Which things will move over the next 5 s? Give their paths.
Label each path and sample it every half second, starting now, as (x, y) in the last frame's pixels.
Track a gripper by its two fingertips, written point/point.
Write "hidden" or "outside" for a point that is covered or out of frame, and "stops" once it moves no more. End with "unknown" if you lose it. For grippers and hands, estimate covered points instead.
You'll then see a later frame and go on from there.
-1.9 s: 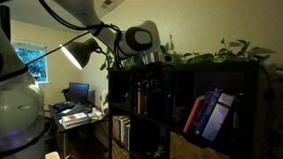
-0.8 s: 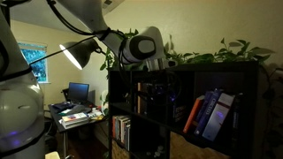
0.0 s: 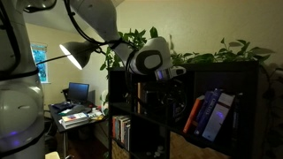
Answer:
black two-finger gripper: (169, 113)/(185, 116) (174, 114)/(190, 117) (180, 113)/(195, 118) (182, 113)/(197, 118) (183, 111)/(198, 117) (186, 110)/(201, 116) (189, 110)/(204, 117) (191, 110)/(205, 117) (191, 111)/(202, 117) (190, 111)/(198, 116) (189, 112)/(195, 114)

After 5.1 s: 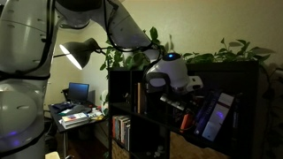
orange book: (192, 114) (186, 115) (179, 116) (178, 116) (175, 116) (166, 118) (158, 116) (152, 109) (155, 104) (158, 98) (160, 96)
black two-finger gripper: (188, 112)/(194, 114) (182, 112)/(187, 114) (175, 112)/(181, 114) (174, 112)/(180, 114) (171, 112)/(176, 114) (162, 113)/(167, 115) (154, 111)/(159, 113) (148, 105)/(154, 107) (151, 100)/(156, 101) (154, 95)/(159, 96) (157, 92)/(161, 93)

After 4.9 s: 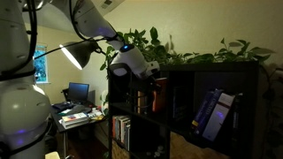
orange book: (160, 95) (161, 100) (163, 105) (163, 106) (163, 107) (161, 107) (161, 106) (163, 107) stops
black two-finger gripper: (156, 91)/(161, 92) (158, 96)/(163, 97) (160, 101)/(165, 102) (160, 103)/(165, 104) (159, 104)/(164, 104) (158, 104)/(162, 103) (158, 104)/(162, 103) (159, 105)/(165, 103) (158, 105)/(168, 104) (154, 105)/(168, 107) (153, 106)/(167, 108)

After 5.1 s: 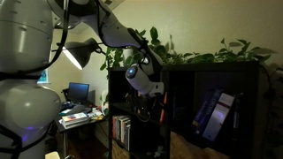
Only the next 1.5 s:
black two-finger gripper: (153, 106)/(167, 108) (146, 109)/(160, 112) (137, 110)/(152, 114) (128, 111)/(143, 114)

